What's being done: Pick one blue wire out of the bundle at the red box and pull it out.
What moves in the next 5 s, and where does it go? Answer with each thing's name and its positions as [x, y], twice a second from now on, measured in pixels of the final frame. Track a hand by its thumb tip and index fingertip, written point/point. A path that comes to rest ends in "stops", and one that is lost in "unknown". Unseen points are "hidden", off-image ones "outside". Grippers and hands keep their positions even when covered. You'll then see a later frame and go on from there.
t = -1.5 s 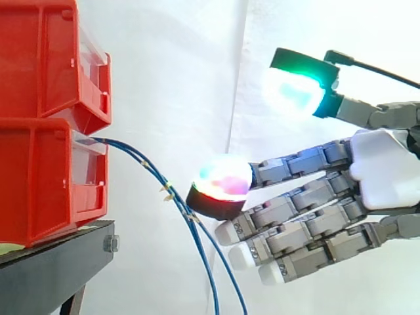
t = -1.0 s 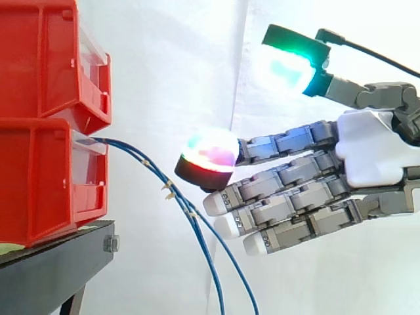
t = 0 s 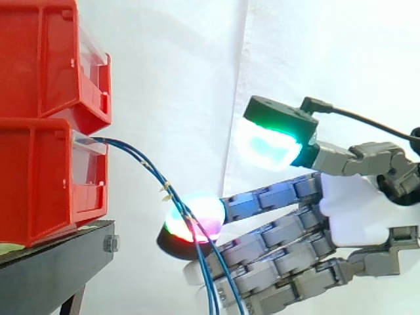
blue wire: [184, 207] [195, 198] [205, 189] [202, 189] [191, 196] [180, 203] [177, 205] [172, 207] [238, 166] [292, 125] [276, 100]
blue wire: [182, 207] [183, 200] [185, 193] [182, 193] [178, 198] [173, 203] [172, 204] [170, 205] [226, 160] [283, 124] [281, 103]
blue wire: [180, 207] [181, 201] [182, 194] [180, 195] [175, 200] [170, 205] [170, 206] [169, 207] [225, 160] [285, 125] [283, 105]
five-fingered robot hand: [248, 148]/[184, 210] [234, 144]/[175, 197] [219, 141]/[166, 184] [207, 142]/[158, 182] [196, 148]/[149, 187] [186, 153]/[141, 192] [184, 182]/[147, 200] [184, 198]/[151, 207] [223, 141]/[192, 148] [275, 107]/[250, 120] [277, 92]/[254, 106]

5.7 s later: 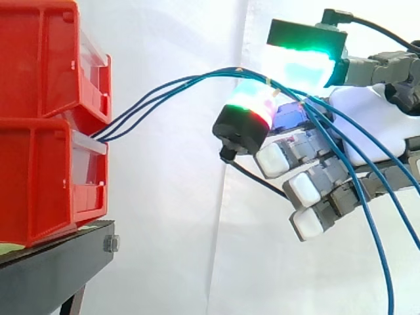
blue wire: [270, 83] [267, 70] [266, 68] [264, 66] [258, 49] [250, 29] [243, 9] [250, 32] [256, 56] [259, 65] [258, 65]
blue wire: [278, 86] [276, 74] [274, 71] [272, 68] [255, 53] [234, 35] [213, 17] [245, 41] [276, 64] [288, 72] [287, 69]
blue wire: [276, 85] [274, 73] [222, 135] [170, 196] [158, 209] [155, 210] [153, 210] [150, 210] stops
five-fingered robot hand: [279, 76]/[256, 91] [283, 68]/[260, 81] [286, 67]/[264, 81] [289, 66]/[268, 80] [306, 48]/[282, 57] [325, 27]/[298, 29] [345, 5]/[314, 0] [327, 32]/[305, 36] [309, 58]/[296, 72] [311, 72]/[296, 87] [326, 77]/[303, 87]

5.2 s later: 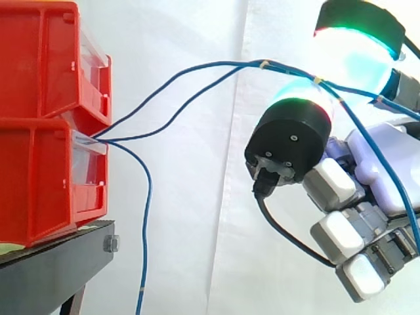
blue wire: [257, 65] [257, 64] [253, 64] [254, 65] [251, 53] [244, 34] [250, 42] [268, 117] [272, 134] [263, 111] [257, 93]
blue wire: [286, 68] [295, 73] [266, 61] [266, 62] [249, 50] [237, 31] [254, 40] [246, 101] [246, 117] [231, 131] [214, 147]
five-fingered robot hand: [331, 79]/[305, 87] [303, 71]/[299, 85] [335, 62]/[315, 80] [338, 66]/[316, 81] [358, 49]/[323, 60] [366, 25]/[330, 28] [351, 40]/[326, 53] [349, 100]/[302, 159] [372, 119]/[298, 180] [385, 104]/[326, 138] [384, 91]/[348, 106]

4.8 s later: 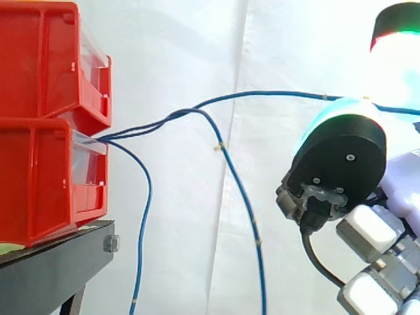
blue wire: [257, 93] [257, 93] [257, 96] [259, 104] [266, 122] [272, 140] [282, 146] [294, 142] [297, 138] stops
blue wire: [220, 140] [204, 156] [204, 159] [204, 162] [209, 168] [214, 174] [216, 174] [215, 172] [199, 182] [176, 203] [179, 203]
five-fingered robot hand: [390, 91]/[346, 106] [374, 92]/[349, 106] [374, 97]/[349, 109] [381, 119]/[346, 133] [365, 141]/[336, 154] [349, 163]/[325, 176] [338, 165]/[315, 178] [330, 154]/[307, 167] [325, 146]/[301, 159] stops

